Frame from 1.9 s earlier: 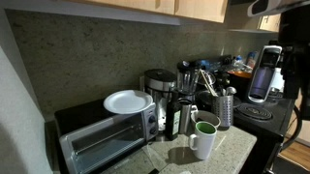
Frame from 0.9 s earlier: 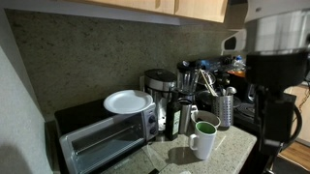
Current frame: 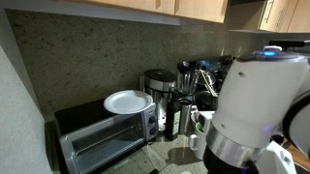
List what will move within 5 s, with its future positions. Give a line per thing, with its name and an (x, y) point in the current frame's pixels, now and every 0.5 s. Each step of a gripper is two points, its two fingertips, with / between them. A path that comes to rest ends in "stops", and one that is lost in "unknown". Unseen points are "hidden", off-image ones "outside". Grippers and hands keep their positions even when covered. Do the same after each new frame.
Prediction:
gripper: outside outside outside (188, 172)/outside outside outside outside outside outside outside outside

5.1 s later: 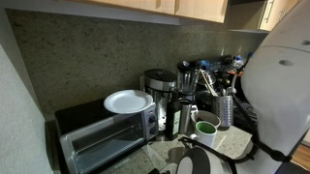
glass toaster oven door: (125, 167) (125, 167) (124, 166) (122, 164) (119, 161) (115, 158) (110, 151) (106, 145) stops
white striped dish towel: hidden hidden hidden hidden (136, 172) (124, 170) (111, 159) (104, 147) (103, 150) (106, 153) (107, 153)
gripper: outside (156, 172)/outside (155, 171)/outside (152, 165)/outside (147, 155)/(126, 172) (143, 150)/(121, 165) (137, 130)/(115, 142) (133, 113)/(112, 123) (129, 118)/(108, 128) stops

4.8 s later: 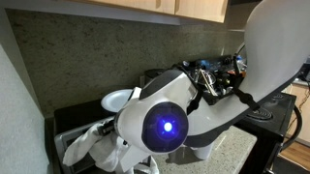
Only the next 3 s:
white striped dish towel: (107, 152) (108, 154) (119, 160) (130, 165) stops
gripper: (129, 117)/(108, 127) (130, 118)/(107, 128) (132, 116)/(107, 127) (133, 117)/(107, 130) (147, 121)/(123, 136) (175, 131)/(154, 153) (204, 134)/(185, 155)

